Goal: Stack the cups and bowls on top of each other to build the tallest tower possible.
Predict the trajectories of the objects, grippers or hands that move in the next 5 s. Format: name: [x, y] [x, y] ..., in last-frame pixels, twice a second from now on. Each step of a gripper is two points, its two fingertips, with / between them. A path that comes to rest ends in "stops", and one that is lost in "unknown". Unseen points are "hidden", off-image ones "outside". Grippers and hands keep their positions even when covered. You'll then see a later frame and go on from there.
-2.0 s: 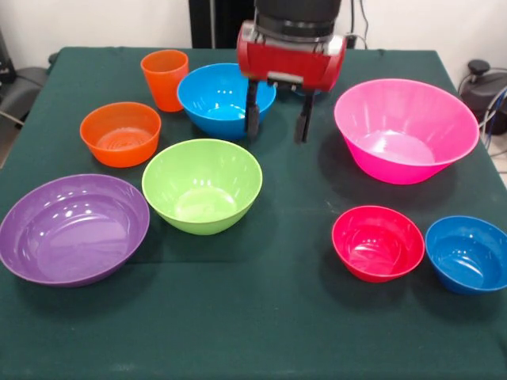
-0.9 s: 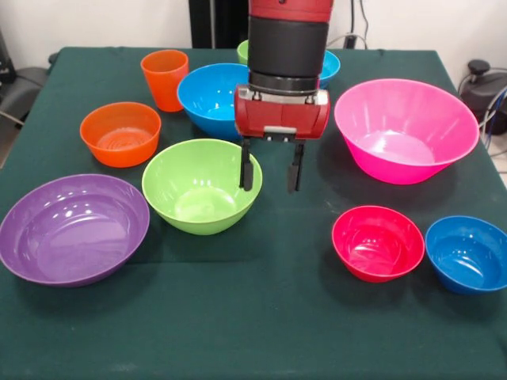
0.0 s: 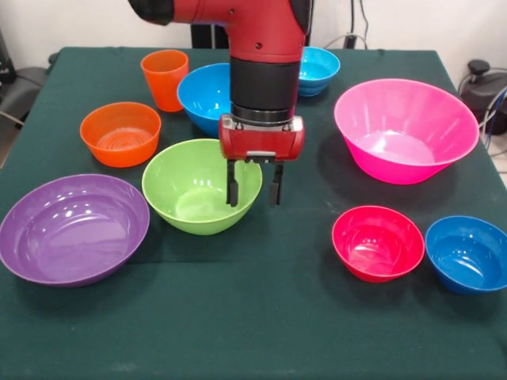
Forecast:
large green bowl: [202, 186] [215, 186] [210, 205] [209, 216] [204, 224] [206, 239] [211, 245] [225, 257] [237, 266] [241, 269] [237, 235]
gripper: [271, 204]/[240, 203] [287, 213]/[258, 215] [271, 214]/[267, 215] [272, 219]/[272, 219] [266, 229]/[266, 229] [267, 259]/[267, 259] [273, 260]/[273, 260] [292, 272]/[292, 272] [308, 287]/[308, 287] [306, 290]/[306, 290] [300, 273]/[300, 273]

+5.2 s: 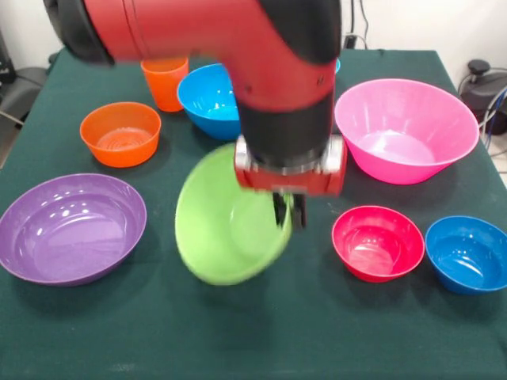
large green bowl: [234, 213] [237, 125] [212, 139] [186, 190] [196, 186] [221, 146] [270, 102] [311, 107] [331, 110] [333, 89] [314, 75]
wide purple bowl: [71, 230] [71, 230] [71, 230] [79, 228] [77, 239] [58, 259] stops
gripper: [295, 226]/[295, 226] [312, 112]/[312, 112] [271, 156]/[271, 156] [224, 196]/[224, 196] [238, 198]/[238, 198] [275, 145]/[275, 145] [347, 96]/[347, 96] [379, 113]/[379, 113] [399, 122]/[399, 122] [403, 94]/[403, 94] [379, 83]/[379, 83]

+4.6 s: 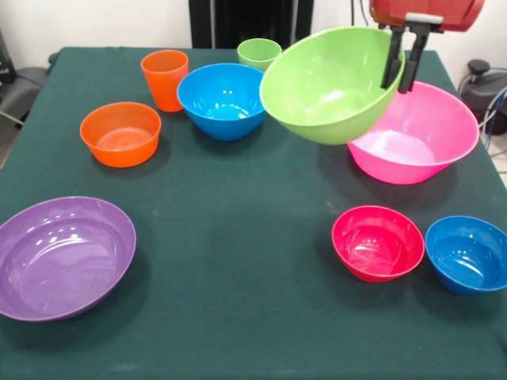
large green bowl: [333, 85] [310, 72] [326, 54] [370, 43] [345, 113] [315, 172] [309, 180] stops
small red bowl: [378, 243] [378, 243] [378, 243] [378, 243] [386, 261] [413, 302] [435, 330] [425, 320] [418, 322] stops
gripper: [400, 91]/[400, 91] [376, 83]/[376, 83] [395, 65]/[395, 65] [447, 52]/[447, 52] [438, 60]/[438, 60] [453, 68]/[414, 58] [454, 67]/[415, 58] [455, 67]/[415, 58] [440, 117]/[402, 109] [404, 196]/[369, 191] [368, 214]/[336, 209]

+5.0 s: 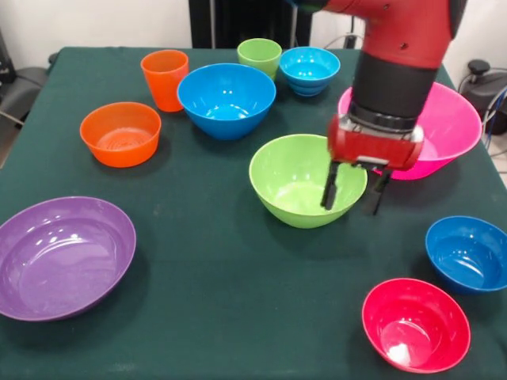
large green bowl: [308, 180] [299, 184] [281, 200] [241, 245] [205, 276] [195, 278] [196, 277] [192, 278] [188, 279] stops
wide purple bowl: [58, 259] [58, 259] [58, 259] [58, 259] [51, 259] [46, 259] stops
gripper: [363, 217]/[332, 211] [338, 240]/[305, 234] [334, 251]/[316, 247] [335, 254]/[335, 254] [331, 244]/[331, 244] [343, 246]/[326, 243] [324, 252]/[290, 245] [284, 255]/[252, 248] [314, 263]/[282, 259] [334, 223]/[301, 219] [350, 175]/[313, 170]

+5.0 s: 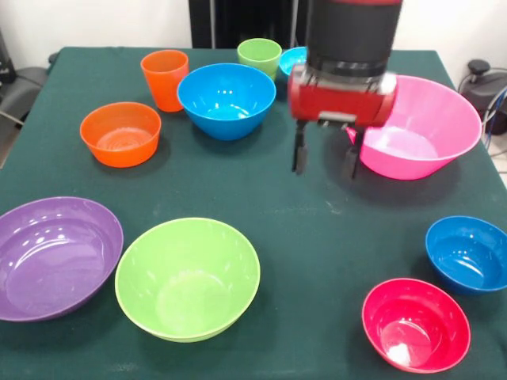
gripper: [343, 182]/[307, 177] [399, 134]/[356, 129] [443, 80]/[397, 74] [455, 43]/[408, 37] [440, 58]/[395, 52] [403, 83]/[362, 77] [398, 86]/[357, 79] [416, 102]/[372, 95] [414, 123]/[371, 116] [395, 162]/[355, 156] [380, 182]/[342, 176]

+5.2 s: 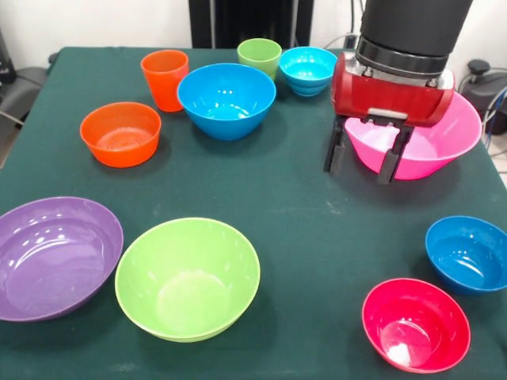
gripper: [381, 182]/[342, 176] [398, 89]/[357, 83] outside [503, 13]/[456, 13] [504, 48]/[461, 50] [450, 72]/[410, 74] [391, 86]/[356, 87] [391, 79]/[359, 79] [398, 75]/[367, 74] [382, 93]/[351, 93] [373, 101]/[343, 100]

